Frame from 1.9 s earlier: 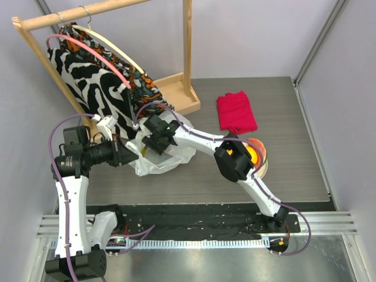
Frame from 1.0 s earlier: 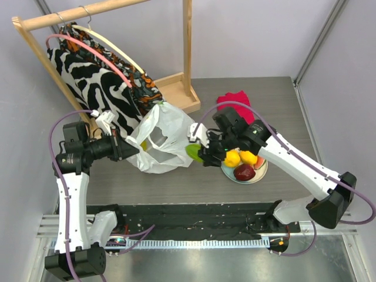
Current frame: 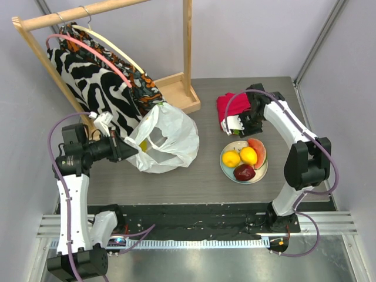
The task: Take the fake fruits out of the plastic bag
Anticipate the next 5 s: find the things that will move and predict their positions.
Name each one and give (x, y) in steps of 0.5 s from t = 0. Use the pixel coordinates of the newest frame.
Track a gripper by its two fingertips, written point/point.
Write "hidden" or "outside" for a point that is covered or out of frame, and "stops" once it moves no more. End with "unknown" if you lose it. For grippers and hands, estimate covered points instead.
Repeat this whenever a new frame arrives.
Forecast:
white plastic bag: (164, 140) (165, 141) (164, 141) (164, 141) (163, 152) (154, 168) (151, 162) (152, 139) (162, 155) (163, 160) (160, 160)
green starfruit: (237, 129) (238, 144) (238, 148) (239, 146) (239, 146) (239, 146) (239, 146) hidden (239, 146) stops
yellow starfruit: (143, 146) (141, 148) (141, 148) (141, 148) (142, 155) (139, 168) (140, 163) (145, 142) (147, 150) hidden hidden
robot's left gripper: (137, 150)/(137, 150) (133, 154)/(134, 154) (132, 153)/(132, 153) (133, 151)/(133, 151) (134, 158)/(134, 158) (113, 137)/(114, 137) (101, 175)/(102, 175) (107, 137)/(108, 138) (122, 173)/(122, 174) (118, 175)/(119, 176) (118, 175)/(119, 175)
robot's right gripper: (249, 133)/(245, 124) (249, 146)/(243, 138) (252, 152)/(240, 138) (246, 132)/(236, 113) (156, 140)/(156, 131) (150, 192)/(151, 183) (160, 158)/(167, 144) (173, 115)/(183, 104) (177, 168)/(183, 153) (152, 161)/(158, 146) (147, 168)/(149, 151)

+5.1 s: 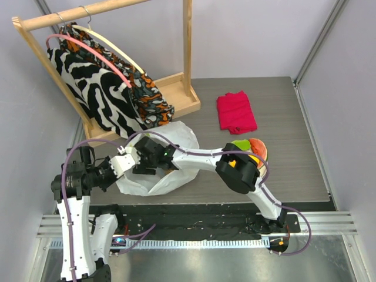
white plastic bag: (159, 160) (157, 161) (158, 161) (157, 158) (155, 157) (154, 157) (152, 158) (151, 159) (155, 151) (165, 134) (182, 138)
yellow starfruit: hidden hidden hidden hidden hidden hidden hidden (137, 155) (137, 155) hidden (171, 137)
bunch of small brown fruits: (170, 168) (169, 168) (168, 166) (166, 166) (165, 166) (163, 166) (161, 167) (161, 167) (160, 167) hidden hidden
robot's left gripper: (118, 175)/(119, 175) (119, 176)/(119, 176) (120, 173)/(120, 174) (119, 172)/(119, 172) (120, 170)/(120, 170) (122, 169)/(122, 169) (121, 169)/(122, 169) (121, 169)/(121, 169) (116, 171)/(116, 171) (126, 133)/(126, 134) (147, 151)/(147, 152)
robot's right gripper: (146, 168)/(147, 152) (146, 160)/(146, 160) (151, 164)/(151, 158) (142, 165)/(143, 151) (135, 163)/(138, 146) (137, 164)/(139, 151) (141, 161)/(141, 160) (160, 161)/(160, 158) (146, 155)/(147, 146) (184, 128)/(188, 121) (188, 139)/(192, 132)

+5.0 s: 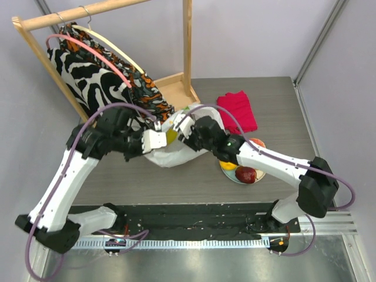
white plastic bag: (182, 137) (173, 157) (168, 155) (166, 155) (164, 155) (163, 154) (162, 154) (163, 154) (162, 157) (155, 159) (153, 161)
yellow starfruit: (171, 136) (166, 143) hidden hidden hidden hidden hidden hidden hidden hidden hidden
bunch of small brown fruits: hidden (186, 153) hidden (176, 156) (174, 156) hidden hidden hidden (170, 159) (164, 161) (159, 160)
robot's left gripper: (147, 152)/(147, 152) (132, 175)/(132, 175) (133, 174)/(133, 175) (135, 173)/(135, 174) (136, 173)/(136, 174) (138, 171)/(138, 172) (137, 171)/(137, 172) (139, 169)/(139, 169) (144, 163)/(144, 164) (146, 163)/(146, 163) (144, 167)/(144, 167)
robot's right gripper: (188, 140)/(192, 133) (166, 151)/(169, 143) (159, 159)/(163, 144) (159, 157)/(159, 142) (159, 157)/(158, 142) (155, 158)/(154, 145) (158, 155)/(158, 155) (169, 155)/(170, 149) (139, 174)/(148, 160) (130, 175)/(140, 163) (137, 167)/(139, 165)

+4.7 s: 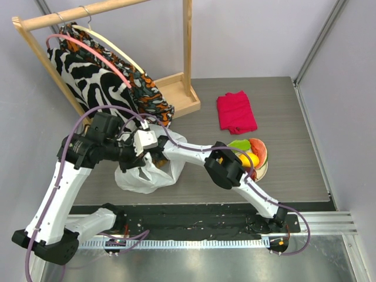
white plastic bag: (152, 160) (154, 161) (154, 160) (153, 158) (158, 142) (171, 144) (180, 158) (178, 159) (175, 162) (175, 159) (177, 155)
yellow starfruit: hidden hidden (138, 155) (138, 155) hidden hidden (170, 146) (169, 147) (164, 152) (162, 152) (161, 151)
bunch of small brown fruits: (160, 161) (159, 159) (158, 158) (158, 158) hidden hidden (185, 154) (181, 155) (175, 156) (174, 154) (175, 151)
robot's left gripper: (145, 164)/(146, 164) (139, 171)/(139, 171) (130, 174)/(130, 174) (131, 163)/(131, 163) (134, 153)/(134, 153) (148, 105)/(148, 106) (142, 172)/(142, 172) (142, 171)/(142, 171) (134, 181)/(134, 181) (143, 178)/(144, 178) (146, 175)/(146, 176)
robot's right gripper: (130, 173)/(137, 164) (151, 164)/(152, 163) (171, 149)/(176, 140) (171, 143)/(180, 127) (177, 126)/(177, 126) (209, 96)/(209, 96) (203, 156)/(215, 146) (178, 168)/(176, 153) (162, 151)/(160, 142) (172, 159)/(171, 150) (166, 166)/(165, 158)

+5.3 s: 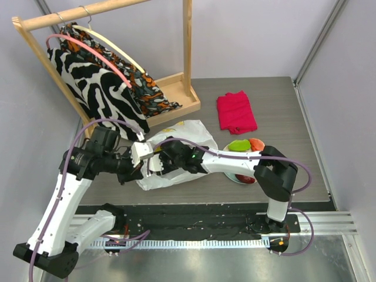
white plastic bag: (177, 155) (170, 160) (154, 163) (149, 164) (161, 167) (180, 162) (183, 155) (183, 156) (187, 153) (184, 158) (178, 158)
yellow starfruit: (159, 150) hidden hidden hidden hidden hidden (177, 157) (179, 156) hidden hidden hidden
robot's left gripper: (143, 176)/(143, 177) (135, 178)/(135, 178) (130, 178)/(131, 179) (134, 183)/(134, 184) (129, 186)/(129, 187) (129, 164)/(136, 177) (150, 144)/(154, 156) (178, 155)/(178, 159) (177, 149)/(180, 162) (172, 153)/(177, 170) (177, 150)/(182, 166)
robot's right gripper: (164, 164)/(162, 155) (156, 167)/(152, 152) (147, 168)/(140, 151) (140, 166)/(137, 158) (165, 162)/(165, 162) (186, 171)/(184, 154) (186, 162)/(189, 144) (184, 159)/(190, 144) (194, 152)/(207, 142) (210, 182)/(220, 168) (210, 183)/(219, 168)

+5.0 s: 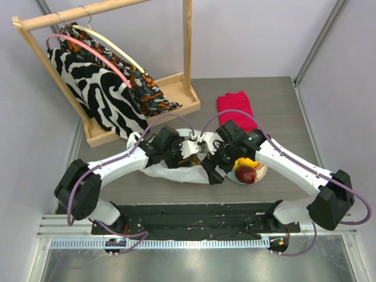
yellow starfruit: hidden hidden hidden (186, 147) (190, 129) (225, 131) (256, 138) hidden (256, 150) stops
bunch of small brown fruits: (193, 160) (196, 159) (197, 158) (189, 158) (187, 156) stops
watermelon slice: (259, 152) (259, 152) (259, 152) (259, 152) (259, 152) (259, 152) (259, 152) (260, 153) (267, 152) stops
robot's left gripper: (177, 150)/(181, 167) (177, 147)/(183, 162) (177, 151)/(181, 162) (172, 154)/(176, 166) (173, 138)/(179, 149) (224, 118)/(228, 132) (251, 143)/(260, 151) (252, 143)/(263, 144) (246, 148)/(266, 149) (248, 108)/(266, 116) (194, 93)/(211, 104)
robot's right gripper: (210, 183)/(219, 168) (210, 184)/(218, 169) (211, 186)/(219, 171) (207, 179)/(215, 164) (214, 144)/(225, 126) (262, 112)/(283, 109) (273, 110)/(296, 110) (273, 116)/(296, 116) (272, 118)/(295, 117) (268, 111)/(290, 110) (267, 142)/(285, 141)

